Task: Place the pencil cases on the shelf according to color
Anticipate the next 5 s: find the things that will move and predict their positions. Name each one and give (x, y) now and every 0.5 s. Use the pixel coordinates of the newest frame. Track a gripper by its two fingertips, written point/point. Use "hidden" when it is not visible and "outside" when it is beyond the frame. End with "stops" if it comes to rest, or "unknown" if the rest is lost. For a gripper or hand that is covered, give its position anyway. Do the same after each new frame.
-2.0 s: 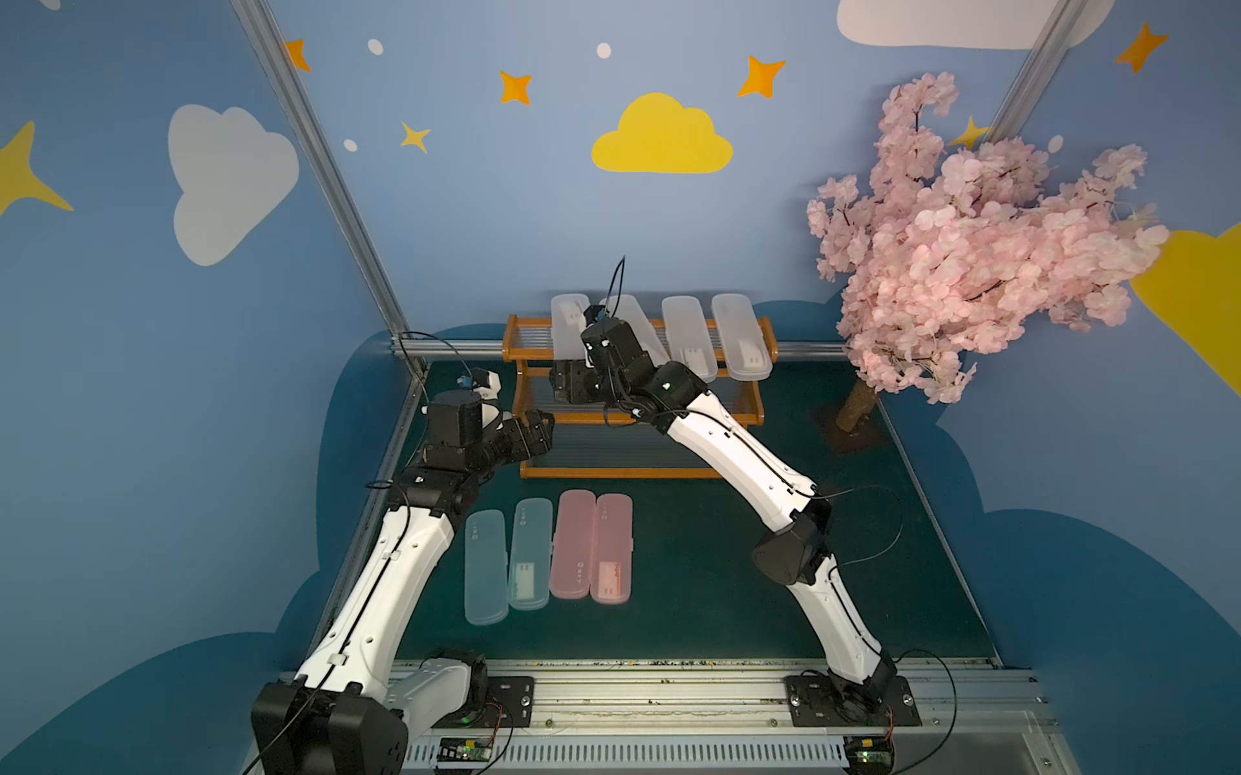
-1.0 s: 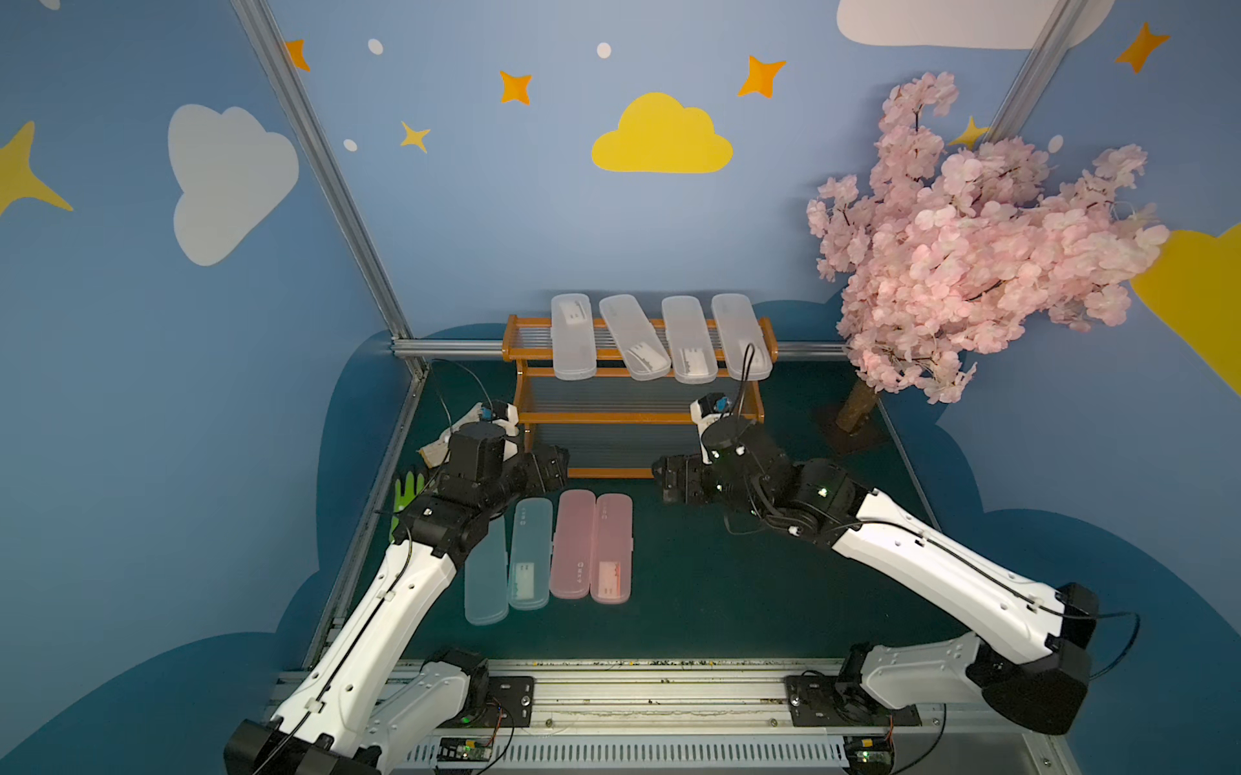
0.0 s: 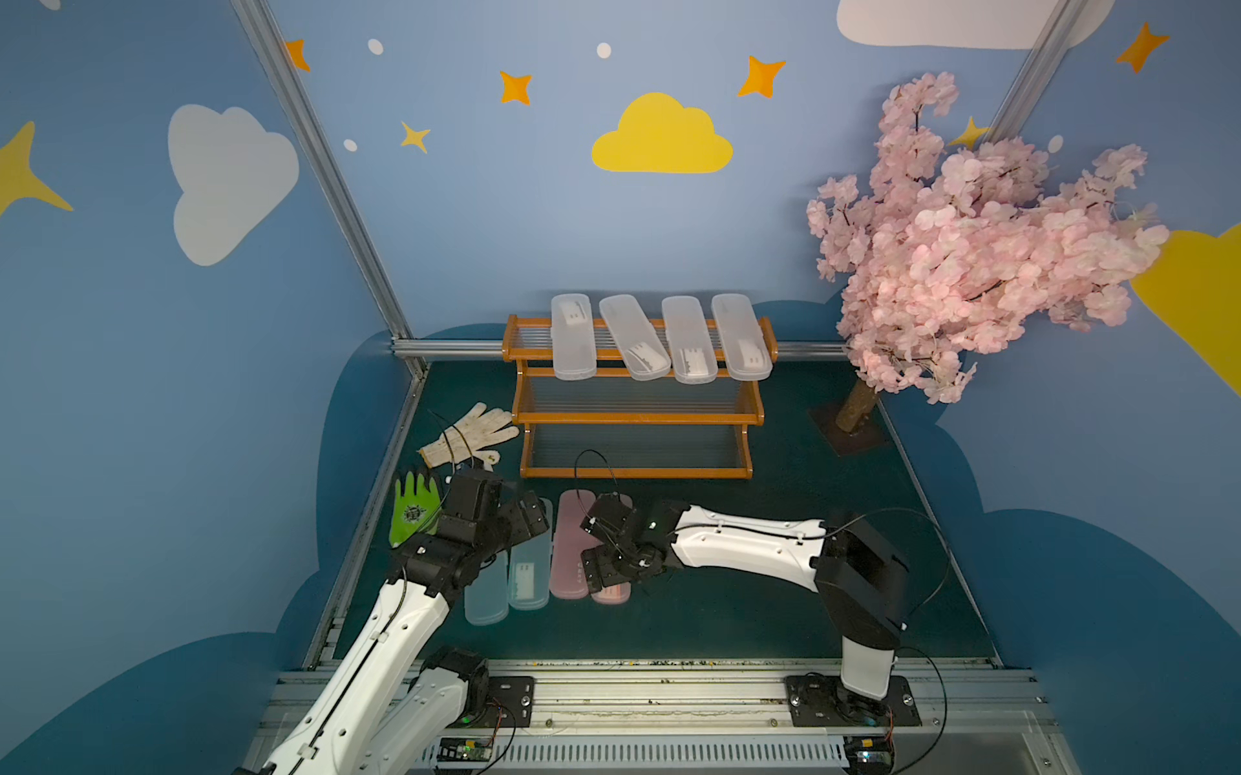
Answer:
pink pencil case with label: (613, 548) (613, 548) (640, 556) (641, 556) (649, 554) (681, 517) (689, 464) (687, 423) (688, 410) stops
left gripper: (537, 502)/(545, 529) (539, 502)/(547, 529) (545, 502)/(553, 529) (545, 501)/(553, 528) (545, 500)/(553, 527) (555, 490)/(564, 517) (566, 479)/(572, 506) (572, 474)/(577, 501) (575, 472)/(580, 499) (577, 474)/(581, 501) (571, 495)/(575, 523)
right gripper: (589, 552)/(597, 581) (587, 552)/(597, 581) (626, 562)/(634, 591) (623, 575)/(661, 573) (635, 578)/(675, 572) (671, 554)/(707, 547) (678, 506)/(710, 502) (673, 459)/(704, 457) (673, 440)/(703, 439) (667, 431)/(699, 432) (676, 442)/(687, 463)

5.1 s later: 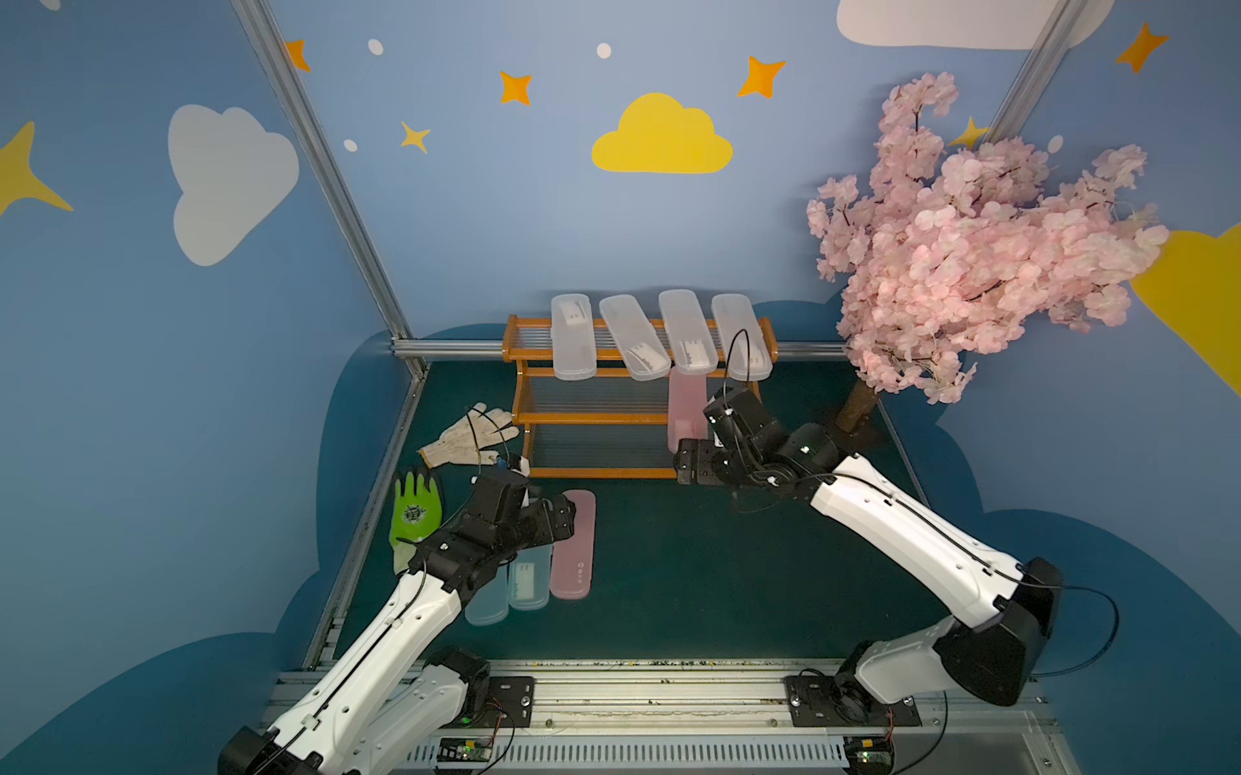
plain pink pencil case: (572, 544) (572, 544) (584, 542) (611, 535) (611, 535) (611, 535) (611, 535) (611, 532) (622, 494) (607, 435) (596, 419)
left gripper: (568, 502)/(572, 531) (590, 535)/(590, 566) (609, 536)/(609, 565) (627, 530)/(627, 557) (558, 523)/(565, 550) (539, 523)/(547, 550) (537, 521)/(547, 548) (527, 497)/(537, 526) (520, 455)/(529, 486) (518, 449)/(528, 480) (517, 462)/(526, 492)
right gripper: (681, 448)/(683, 475) (703, 519)/(703, 548) (710, 533)/(710, 562) (696, 538)/(697, 567) (625, 554)/(636, 579) (604, 561)/(632, 569) (599, 564)/(640, 554) (604, 562)/(642, 547) (612, 536)/(650, 525) (594, 477)/(629, 471) (582, 455)/(616, 452)

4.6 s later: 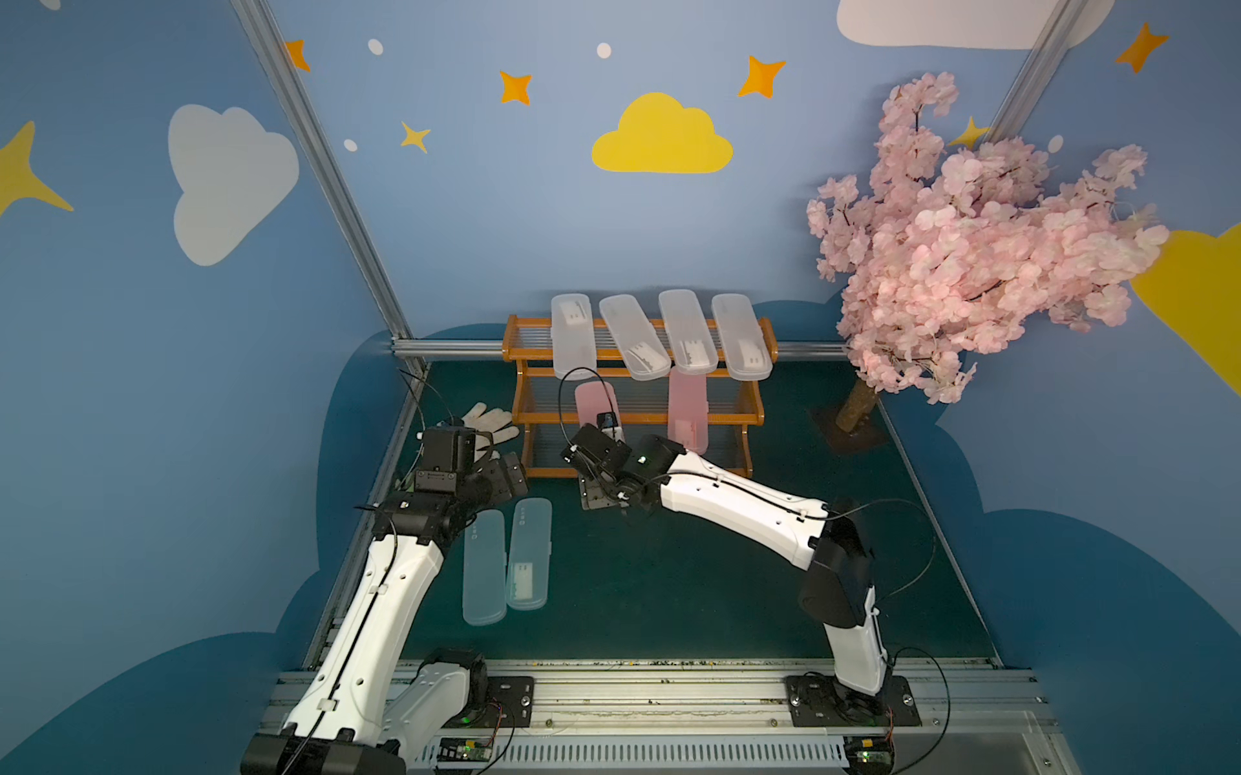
blue pencil case with label: (529, 554) (529, 554) (529, 554) (529, 554) (529, 554) (529, 552) (543, 547) (572, 539) stops
left gripper: (516, 459)/(525, 490) (517, 463)/(527, 493) (520, 466)/(529, 495) (524, 467)/(532, 496) (538, 507)/(547, 534) (550, 521)/(558, 549) (575, 532)/(579, 560) (619, 552)/(619, 579) (547, 540)/(556, 563) (511, 537)/(524, 559) (509, 532)/(523, 555)
right gripper: (587, 469)/(622, 465) (580, 450)/(613, 448) (572, 442)/(603, 442) (566, 442)/(592, 446) (600, 504)/(612, 523) (641, 542)/(646, 567) (669, 554)/(673, 582) (683, 555)/(685, 584) (610, 552)/(619, 579) (562, 545)/(575, 573) (565, 546)/(580, 573)

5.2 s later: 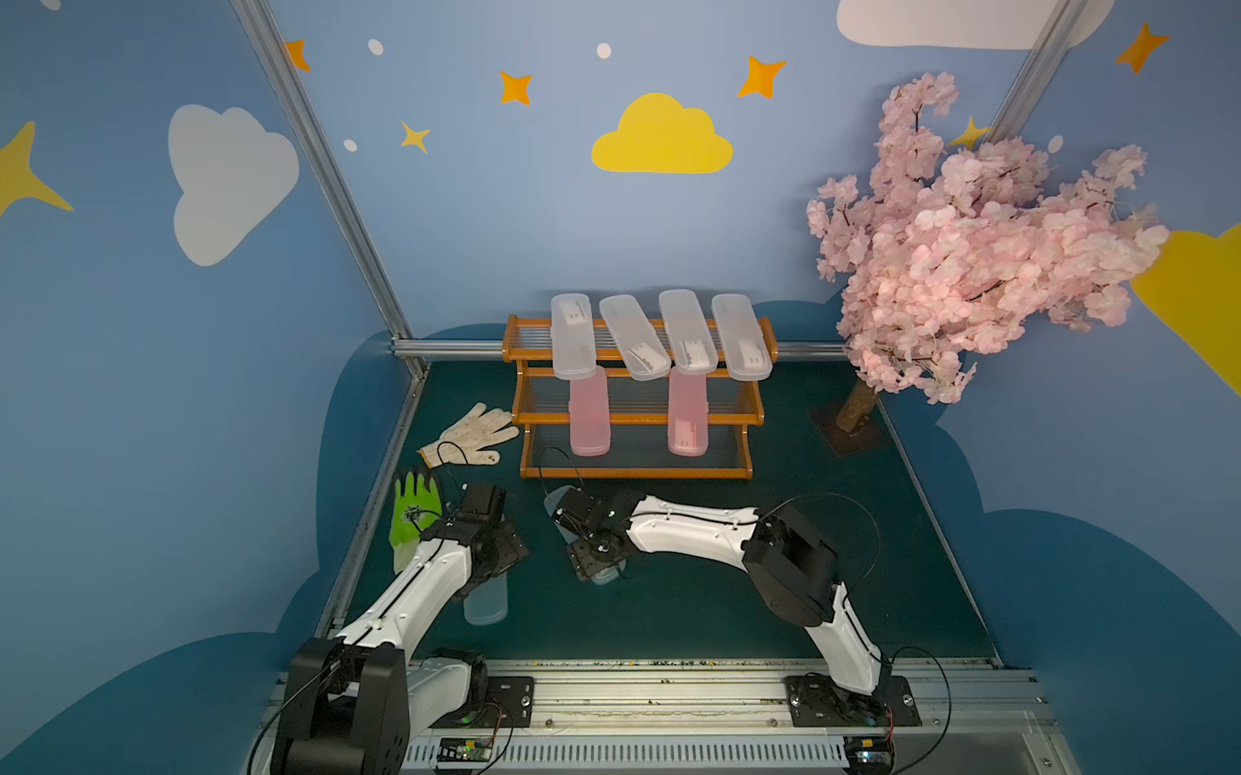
blue pencil case with label: (584, 535) (632, 548) (683, 560) (682, 560) (681, 560) (716, 523) (719, 499) (715, 479) (706, 460) stops
plain blue pencil case: (485, 568) (508, 568) (537, 568) stops
left gripper: (510, 529)/(524, 552) (531, 537)/(542, 561) (556, 546)/(564, 572) (552, 544)/(559, 570) (547, 542)/(555, 568) (552, 539)/(559, 564) (555, 539)/(562, 564) (557, 539)/(563, 564) (560, 537)/(565, 563) (560, 542)/(566, 569) (563, 554)/(569, 581)
right gripper: (572, 548)/(587, 573) (618, 561)/(637, 583) (665, 572)/(688, 591) (666, 580)/(698, 586) (667, 589)/(708, 581) (706, 568)/(742, 562) (709, 539)/(743, 534) (704, 507)/(736, 504) (695, 483)/(725, 481) (688, 480)/(720, 481) (691, 502)/(708, 516)

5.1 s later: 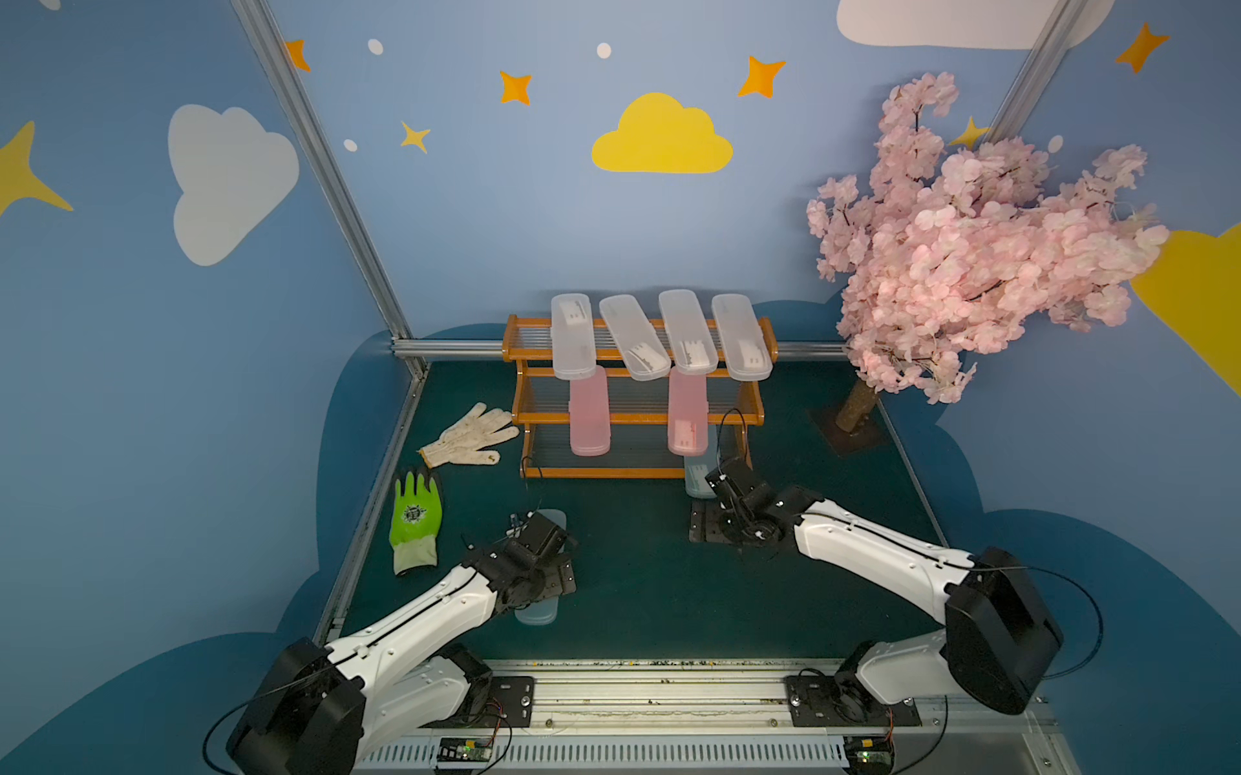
plain blue pencil case: (541, 568) (576, 556) (576, 556) (577, 556) (590, 551) (624, 499) (618, 474) (617, 482) (617, 482) (618, 478) (624, 464)
left gripper: (564, 558)/(570, 585) (598, 534)/(604, 561) (530, 529)/(542, 552) (510, 533)/(524, 556) (513, 530)/(526, 553) (526, 515)/(539, 538) (530, 509)/(543, 532) (529, 516)/(543, 539) stops
right gripper: (692, 510)/(704, 529) (676, 542)/(678, 571) (579, 559)/(588, 586) (563, 580)/(602, 570) (578, 580)/(619, 567) (608, 530)/(645, 525) (598, 497)/(635, 496) (597, 509)/(635, 508) (603, 528)/(638, 527) (601, 519)/(633, 521) (606, 498)/(637, 500)

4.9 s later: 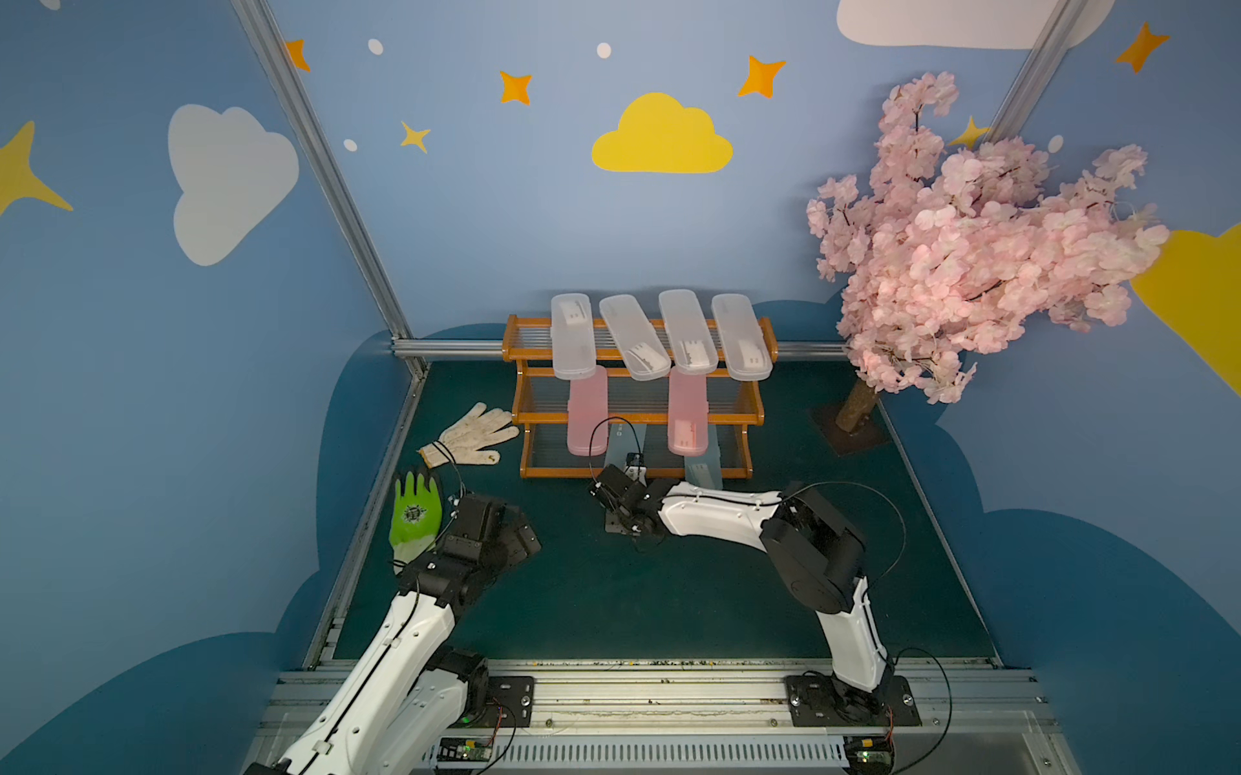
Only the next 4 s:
left gripper: (527, 523)/(541, 546) (529, 523)/(541, 546) (531, 523)/(542, 546) (533, 523)/(544, 546) (535, 523)/(546, 546) (535, 506)/(545, 533) (544, 476)/(548, 502) (522, 478)/(524, 500) (522, 487)/(524, 508)
right gripper: (605, 502)/(636, 504) (607, 488)/(638, 490) (608, 495)/(639, 497) (612, 495)/(642, 497) (617, 489)/(645, 491) (621, 496)/(633, 513) (713, 485)/(716, 511) (780, 477)/(780, 502) (797, 481)/(797, 505)

